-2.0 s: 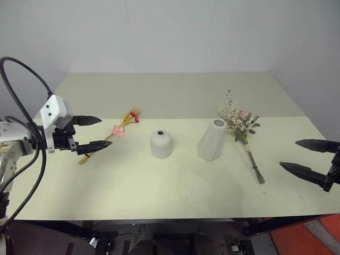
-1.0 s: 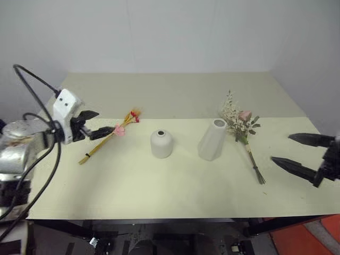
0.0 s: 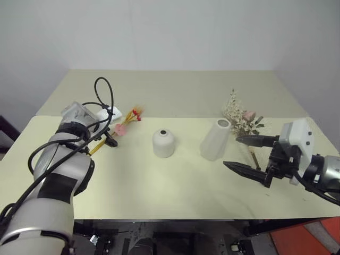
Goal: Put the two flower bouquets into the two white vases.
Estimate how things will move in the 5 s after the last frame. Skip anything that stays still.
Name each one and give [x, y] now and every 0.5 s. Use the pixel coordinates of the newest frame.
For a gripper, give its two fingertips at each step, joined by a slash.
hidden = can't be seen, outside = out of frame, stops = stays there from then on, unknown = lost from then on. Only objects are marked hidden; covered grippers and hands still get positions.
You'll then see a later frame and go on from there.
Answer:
wheat bouquet with red and pink flowers: [116, 132] [116, 132] [113, 134] [116, 135] [138, 45] [144, 59] [159, 65] [168, 68] [171, 72] [167, 64] [171, 73]
left gripper: [99, 133]/[117, 145] [104, 126]/[123, 137] [101, 134]/[119, 143] [109, 139]/[113, 142] [138, 54]/[140, 56] [146, 74]/[148, 76] [161, 79]/[163, 81] [169, 80]/[171, 82] [172, 83]/[174, 86] [168, 76]/[170, 78] [171, 84]/[173, 87]
right gripper: [235, 139]/[223, 163] [243, 143]/[229, 166] [244, 145]/[229, 167] [244, 145]/[229, 167] [245, 146]/[230, 166] [248, 148]/[231, 168] [249, 147]/[232, 167] [251, 147]/[234, 167] [254, 148]/[237, 169] [251, 148]/[234, 169] [252, 149]/[234, 170]

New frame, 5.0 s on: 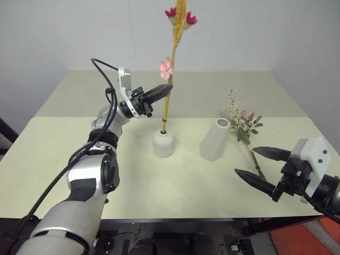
wheat bouquet with red and pink flowers: [171, 73] [173, 75] [175, 78] [173, 85] [172, 86] [175, 87] [176, 92] [180, 100] [179, 102] [177, 102] [175, 102]
pink rose bouquet with white sprigs: [245, 133] [245, 133] [245, 133] [245, 133] [245, 133] [245, 133] [245, 133] [245, 133] [243, 132] [246, 123] [269, 84]
left gripper: [171, 84]/[173, 87] [172, 86]/[174, 89] [174, 89]/[175, 91] [172, 96]/[173, 98] [171, 96]/[173, 99] [174, 98]/[175, 101] [173, 103]/[174, 106] [156, 114]/[160, 126] [150, 118]/[151, 139] [155, 118]/[153, 144] [154, 120]/[154, 146]
right gripper: [252, 149]/[234, 170] [252, 150]/[234, 170] [252, 149]/[234, 170] [252, 149]/[234, 169] [253, 148]/[234, 168] [254, 148]/[235, 168] [255, 147]/[235, 167] [257, 148]/[237, 167] [260, 135]/[242, 156] [259, 122]/[245, 144] [268, 94]/[259, 105]

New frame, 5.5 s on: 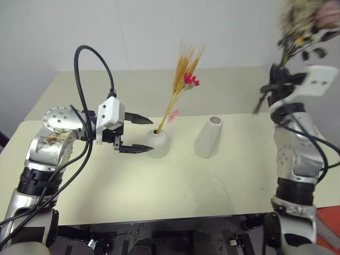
pink rose bouquet with white sprigs: [291, 45] [276, 36] [251, 49] [239, 62] [223, 83] [220, 89] stops
left gripper: [154, 123]/[154, 148] [153, 123]/[154, 148] [153, 124]/[154, 149] [153, 123]/[153, 148] [152, 124]/[153, 149] [140, 121]/[142, 146] [118, 116]/[123, 141] [111, 118]/[117, 143] [105, 120]/[111, 145] [103, 120]/[109, 145] [108, 115]/[112, 140]
right gripper: [277, 66]/[273, 65] [259, 50]/[254, 48] [238, 67]/[232, 66] [225, 83]/[220, 82] [227, 97]/[208, 96] [273, 116]/[249, 123] [339, 134]/[323, 153] [328, 131]/[311, 151] [317, 129]/[298, 150] [302, 133]/[282, 154] [300, 142]/[276, 160]

